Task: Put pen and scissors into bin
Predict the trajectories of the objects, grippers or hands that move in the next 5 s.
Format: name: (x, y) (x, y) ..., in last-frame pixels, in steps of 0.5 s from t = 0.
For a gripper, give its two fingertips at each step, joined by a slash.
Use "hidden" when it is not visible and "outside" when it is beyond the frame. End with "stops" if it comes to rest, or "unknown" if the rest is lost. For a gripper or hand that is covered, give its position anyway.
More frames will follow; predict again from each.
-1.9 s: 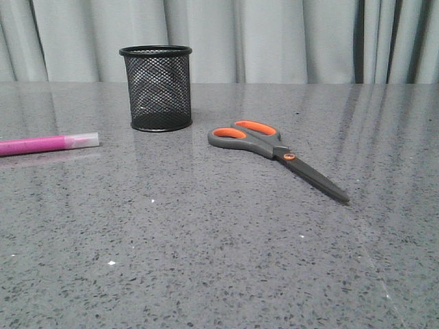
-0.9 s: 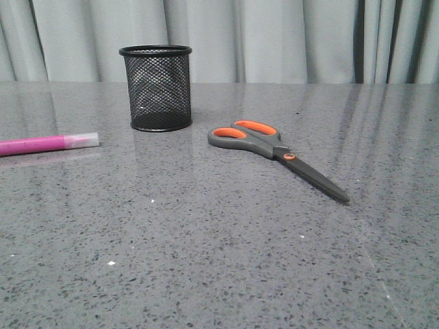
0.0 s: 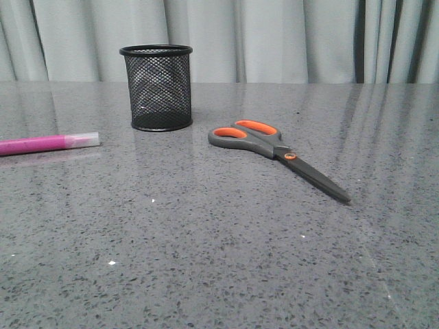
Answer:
pink pen: (44, 144) (44, 144) (44, 144) (44, 144) (44, 144) (45, 144) (57, 120) (102, 25) hidden (168, 10) (169, 27)
robot's left gripper: outside outside outside (10, 127)/(14, 139) (34, 151)/(34, 164) (43, 168)/(41, 178) (51, 156)/(51, 159) (134, 13)/(137, 12) outside (177, 27)/(181, 26) (177, 47)/(181, 46)

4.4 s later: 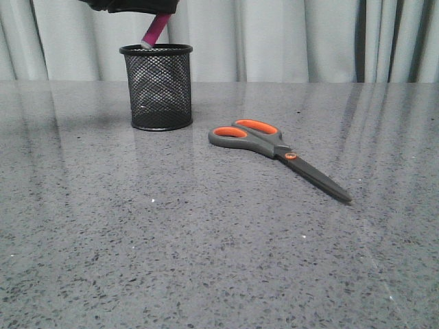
pink pen: (168, 7) (168, 24) (166, 50) (163, 75) stops
robot's left gripper: (179, 23)/(182, 21) (177, 44)/(180, 43) (178, 54)/(182, 54) (176, 51)/(186, 50) outside outside outside stops
robot's right gripper: outside outside outside outside outside outside (327, 4)/(357, 24) (277, 95)/(311, 102) (264, 95)/(298, 101) (264, 139)/(296, 129) (250, 146)/(281, 136)

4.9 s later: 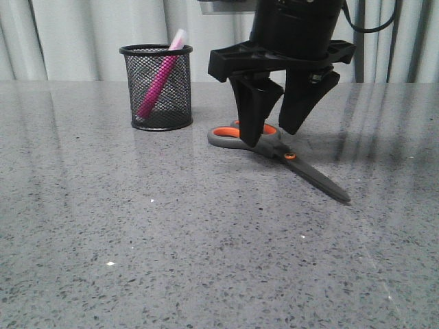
grey and orange scissors: (276, 154) (277, 153) (277, 153) (277, 153) (279, 151) (278, 139) (245, 64) (199, 0) (169, 0) (170, 0) (176, 7)
robot's right gripper: (251, 140)/(283, 131) (257, 154)/(288, 143) (257, 153)/(288, 143) (254, 153)/(285, 144) (258, 155)/(282, 147) (263, 151)/(278, 146) (234, 43)/(251, 43) outside outside outside outside

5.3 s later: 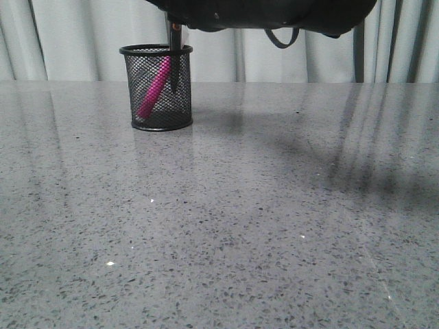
pink pen: (163, 75) (163, 75) (159, 77) (154, 77) (149, 77) (154, 76) stops
grey and orange scissors: (175, 21) (173, 27) (172, 29) (155, 42) (138, 55) (134, 58) stops
robot's right gripper: outside/(182, 0) (164, 8)/(181, 9) (162, 8)/(179, 9) (154, 11)/(175, 11) (150, 20)/(179, 19) outside outside outside stops

